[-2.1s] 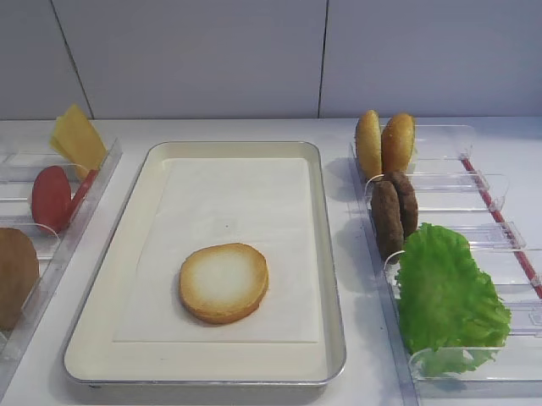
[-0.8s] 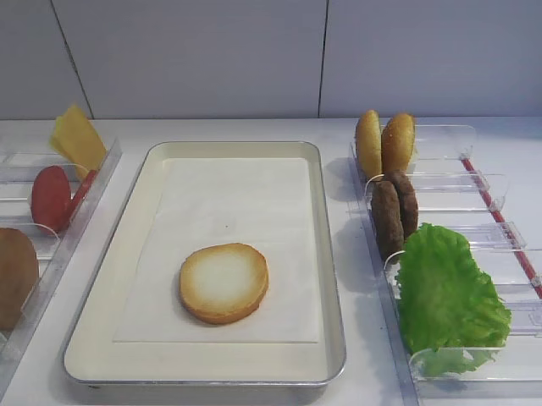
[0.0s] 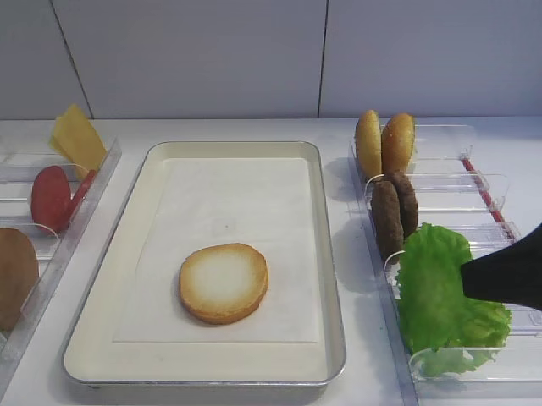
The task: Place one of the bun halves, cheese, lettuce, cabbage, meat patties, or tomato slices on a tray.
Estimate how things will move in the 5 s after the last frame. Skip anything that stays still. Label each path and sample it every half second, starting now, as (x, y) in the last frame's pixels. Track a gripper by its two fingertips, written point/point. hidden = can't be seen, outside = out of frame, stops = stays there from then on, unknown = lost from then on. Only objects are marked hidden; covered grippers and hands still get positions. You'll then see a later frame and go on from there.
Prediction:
green lettuce leaf: (443, 289) (443, 288) (440, 249) (437, 210) (414, 186) (324, 212) (196, 238) (162, 259) (191, 277) (208, 273) (218, 274)
robot's right gripper: (479, 286)/(515, 288) (445, 275)/(478, 280) (454, 264)/(467, 266) (457, 239)/(461, 239) (451, 139)/(456, 140) (322, 176)/(327, 177) (181, 202)/(187, 202) (142, 230)/(148, 230) (198, 240)/(203, 238) (225, 237)/(230, 235) (212, 252)/(251, 238)

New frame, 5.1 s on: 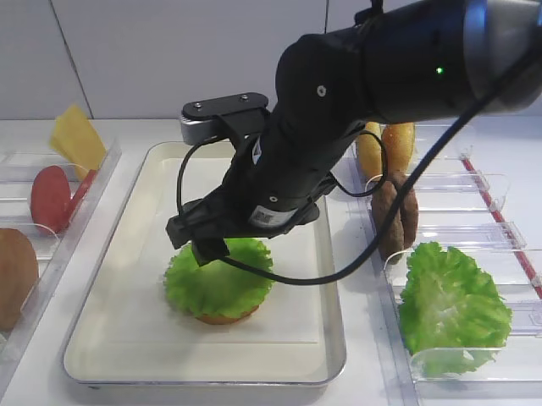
robot's right gripper: (205, 256)/(257, 236) (205, 239)/(259, 212) (315, 168)/(358, 155) (449, 153)/(495, 143) outside outside outside stops

